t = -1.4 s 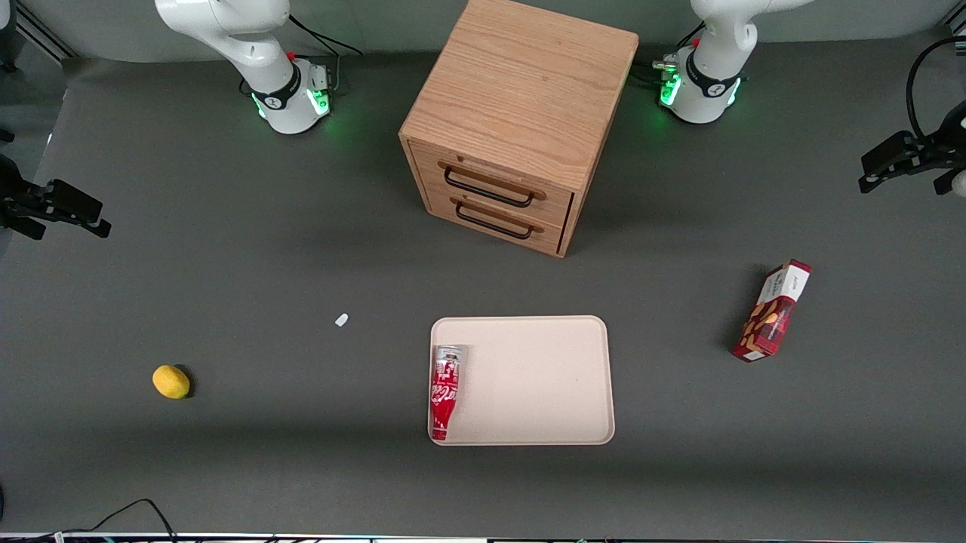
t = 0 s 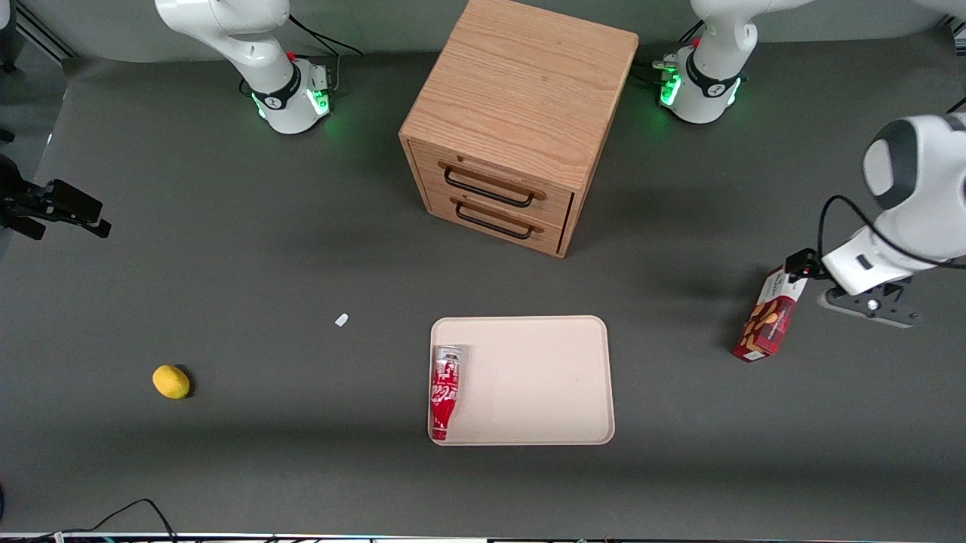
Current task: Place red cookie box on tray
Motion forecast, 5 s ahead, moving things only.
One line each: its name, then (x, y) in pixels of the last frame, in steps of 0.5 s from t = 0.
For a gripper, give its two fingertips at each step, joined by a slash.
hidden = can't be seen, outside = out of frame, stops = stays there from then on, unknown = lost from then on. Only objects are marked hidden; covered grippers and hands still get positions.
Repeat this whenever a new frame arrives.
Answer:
red cookie box: (773, 311) (773, 311) (773, 311) (774, 312) (789, 310) (827, 288) (789, 278) (690, 319) (620, 351) (610, 359) (600, 368)
gripper: (793, 278)/(846, 291) (762, 295)/(808, 309) (755, 303)/(796, 316) (767, 309)/(775, 312) (784, 310)/(790, 312) (825, 290)/(832, 292) (785, 280)/(793, 281) (666, 314)/(673, 314) (600, 355)/(607, 355) (593, 366)/(599, 365) (592, 371)/(604, 370)

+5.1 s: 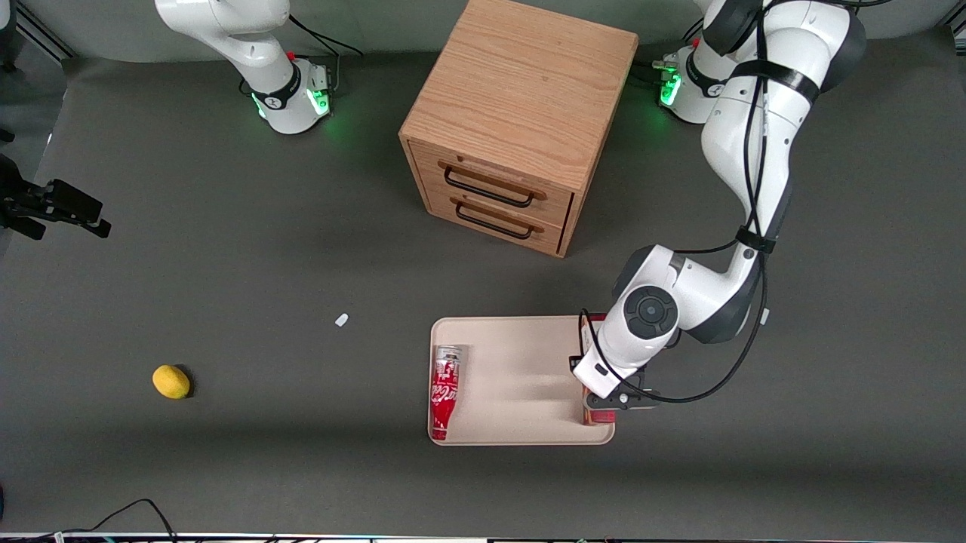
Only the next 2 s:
gripper: (588, 373)/(608, 373) (578, 377)/(622, 375) (602, 384)/(649, 379) (704, 334)/(758, 328) (813, 240)/(879, 237)

